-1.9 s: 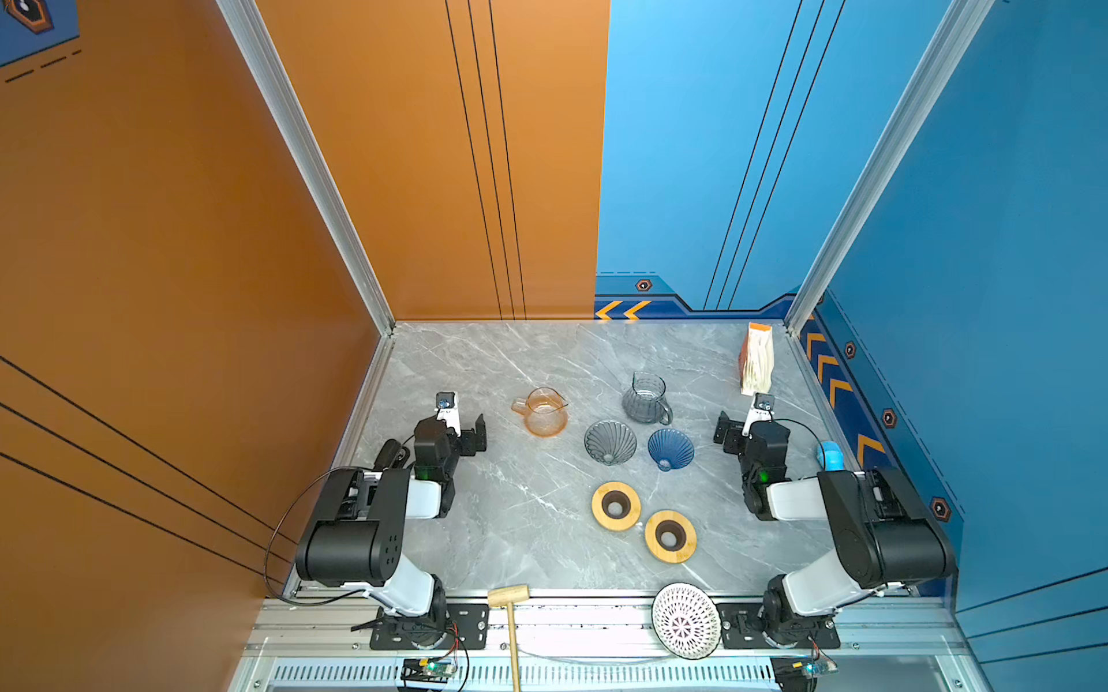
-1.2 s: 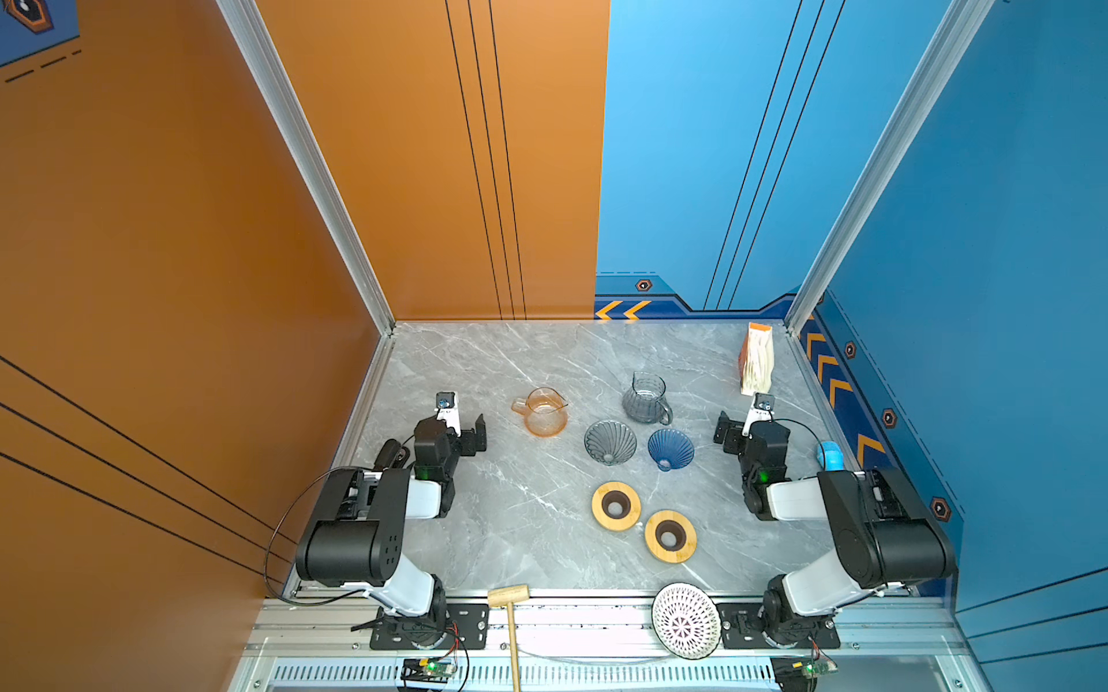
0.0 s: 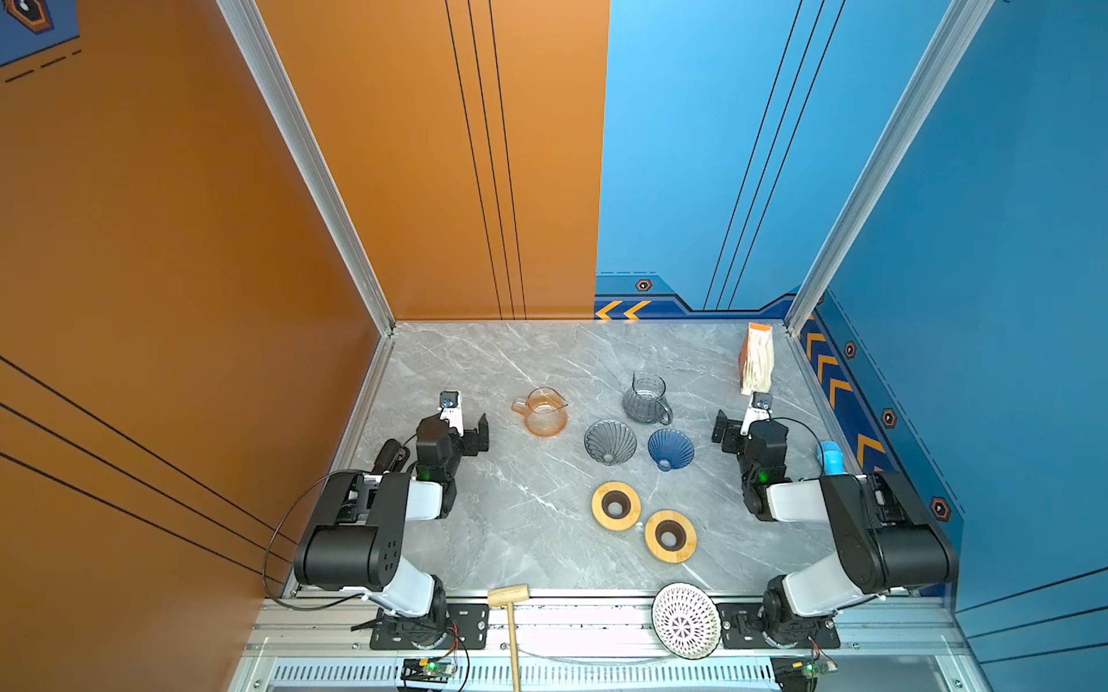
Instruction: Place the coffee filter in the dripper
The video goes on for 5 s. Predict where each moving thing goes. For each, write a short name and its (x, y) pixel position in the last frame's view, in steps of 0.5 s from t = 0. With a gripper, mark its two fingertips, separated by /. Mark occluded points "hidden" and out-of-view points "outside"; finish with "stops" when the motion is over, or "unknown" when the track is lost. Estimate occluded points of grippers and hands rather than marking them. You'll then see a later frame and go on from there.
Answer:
robot's left gripper: (442, 412)/(482, 414) (435, 393)/(477, 396) (457, 358)/(497, 375) (482, 382)/(511, 409) (499, 381)/(520, 409) (511, 386)/(525, 411) (518, 396)/(528, 416) (524, 412)/(530, 426) (526, 418)/(529, 426) stops
robot's right gripper: (723, 413)/(766, 419) (729, 389)/(775, 394) (718, 397)/(764, 398) (696, 415)/(739, 409) stops

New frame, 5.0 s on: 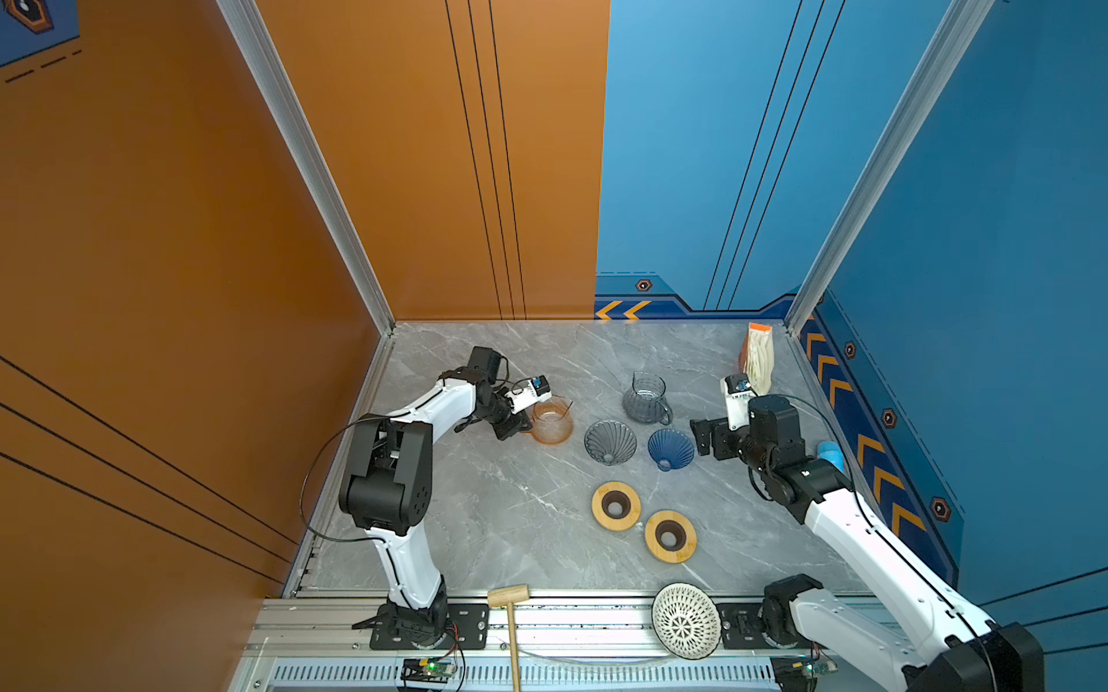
orange glass pitcher: (549, 420) (547, 417) (547, 448) (539, 471) stops
robot's left gripper: (528, 420)/(530, 424) (527, 416)/(530, 420) (528, 447)/(530, 452) (521, 468)/(524, 473) (521, 476)/(524, 480) (521, 478)/(524, 484) (516, 473)/(525, 488) (507, 436)/(525, 458) (506, 423)/(535, 458) (505, 448)/(533, 484) (506, 451)/(534, 486)
robot's right gripper: (694, 422)/(738, 414) (695, 426)/(739, 417) (693, 426)/(737, 417) (689, 427)/(732, 417) (687, 427)/(730, 417) (686, 428)/(729, 418) (687, 426)/(730, 416) (694, 425)/(738, 423) (697, 461)/(735, 467) (691, 507)/(723, 521) (680, 522)/(706, 535)

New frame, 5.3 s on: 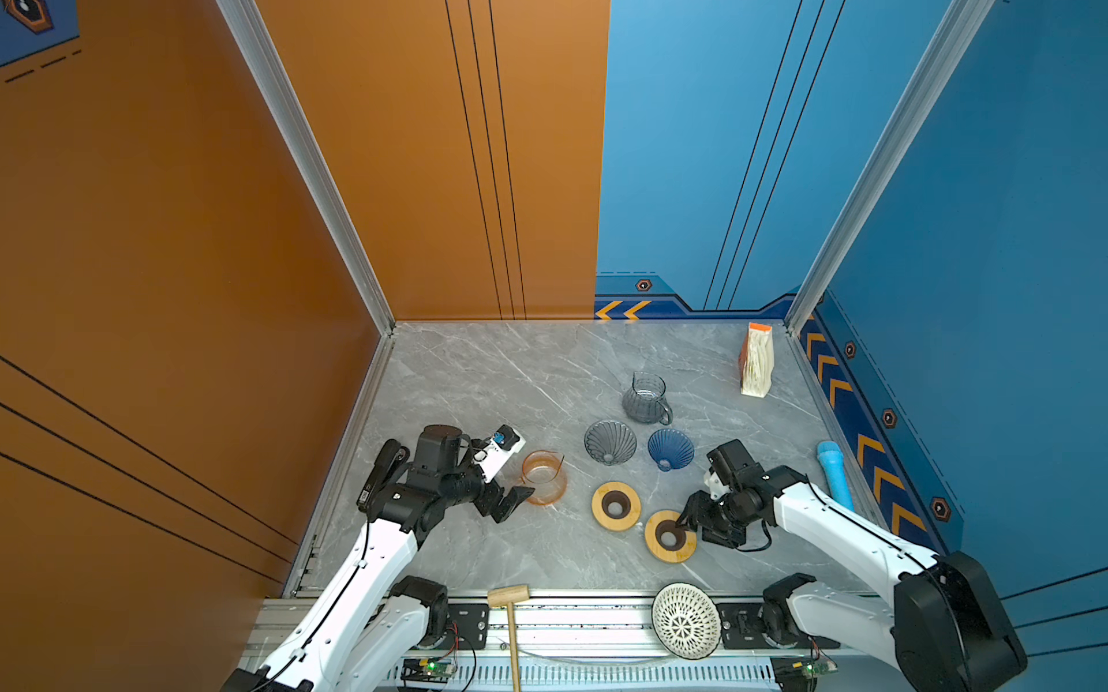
wooden ring holder: (670, 536) (670, 536) (670, 536) (672, 535) (670, 535) (671, 528) (673, 520) (662, 475) (603, 448) (575, 450) (549, 454)
robot's left gripper: (507, 454)/(534, 488) (509, 453)/(535, 488) (511, 455)/(536, 489) (516, 454)/(540, 489) (516, 452)/(541, 487) (516, 452)/(541, 487) (517, 445)/(542, 481) (513, 423)/(539, 461) (486, 426)/(518, 460) (481, 446)/(513, 481) (479, 453)/(511, 486)
robot's right gripper: (679, 527)/(702, 538) (674, 530)/(699, 541) (679, 536)/(700, 544) (682, 534)/(697, 539) (681, 533)/(700, 539) (684, 534)/(696, 538) (688, 523)/(697, 526) (678, 477)/(687, 478) (617, 445)/(626, 444) (569, 439)/(578, 437) (557, 446)/(566, 444)

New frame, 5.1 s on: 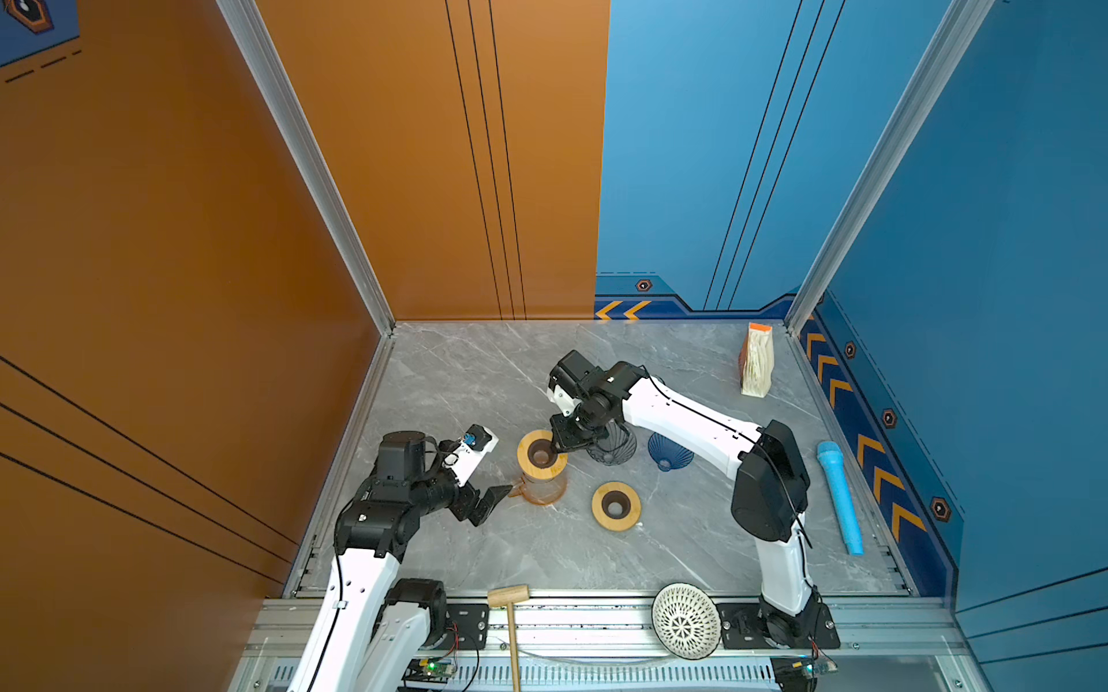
robot's left gripper: (479, 452)/(511, 486) (478, 454)/(510, 487) (479, 454)/(510, 488) (480, 451)/(511, 485) (483, 418)/(516, 452) (495, 408)/(528, 441) (504, 414)/(536, 446) (514, 415)/(544, 447) stops
robot's right gripper: (556, 449)/(565, 446) (553, 452)/(563, 450) (552, 454)/(565, 450) (550, 446)/(564, 442) (575, 411)/(590, 406) (648, 407)/(665, 405) (703, 437)/(720, 441) (689, 441)/(704, 445) (683, 444)/(697, 448) (677, 447)/(687, 450) (678, 451)/(684, 453)

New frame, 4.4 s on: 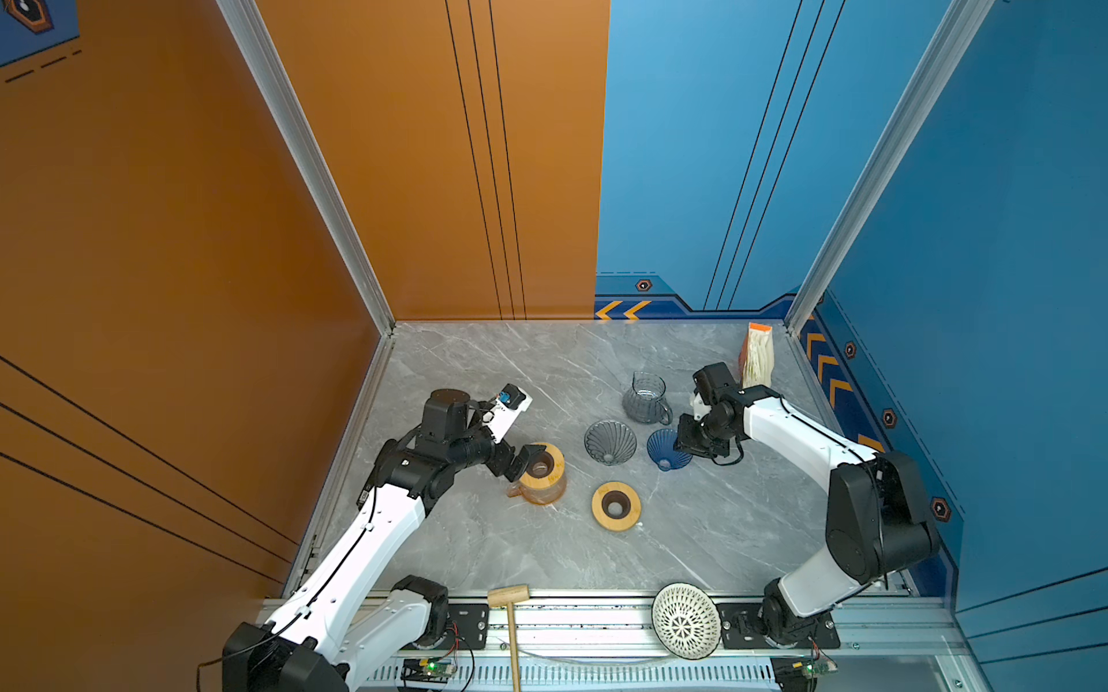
blue ribbed cone dripper: (670, 448) (669, 448) (668, 446) (668, 441) (635, 433) (602, 425) (577, 428) (559, 438) (540, 448) stops
robot's left gripper: (515, 414)/(545, 446) (514, 414)/(544, 445) (514, 415)/(544, 447) (511, 413)/(542, 444) (504, 404)/(539, 433) (480, 404)/(521, 424) (464, 413)/(508, 425) (468, 419)/(510, 428) (472, 421)/(513, 429) stops
robot's right gripper: (677, 447)/(688, 451) (677, 450)/(685, 452) (679, 452)/(682, 453) (683, 447)/(684, 447) (674, 425)/(675, 425) (624, 413)/(625, 413) (572, 436)/(573, 436) (554, 444)/(555, 444) stops

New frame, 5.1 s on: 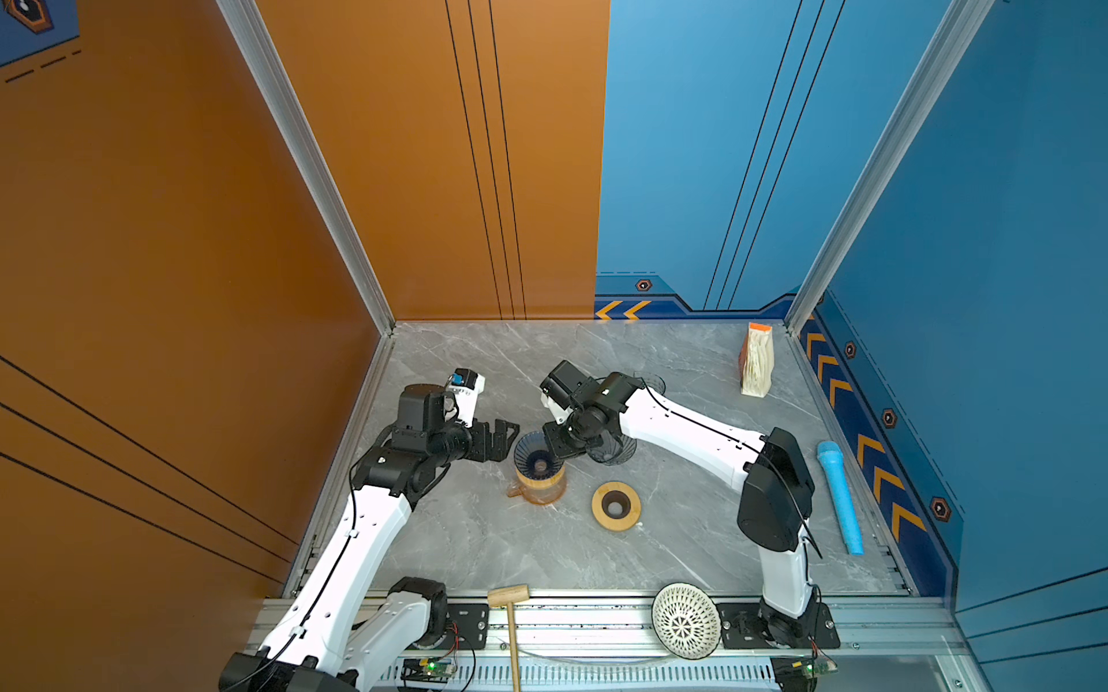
robot's left gripper: (479, 420)/(518, 427) (481, 422)/(520, 429) (490, 430)/(521, 437) (500, 437)/(520, 440) (509, 441)/(520, 443) (519, 442)/(521, 442) stops

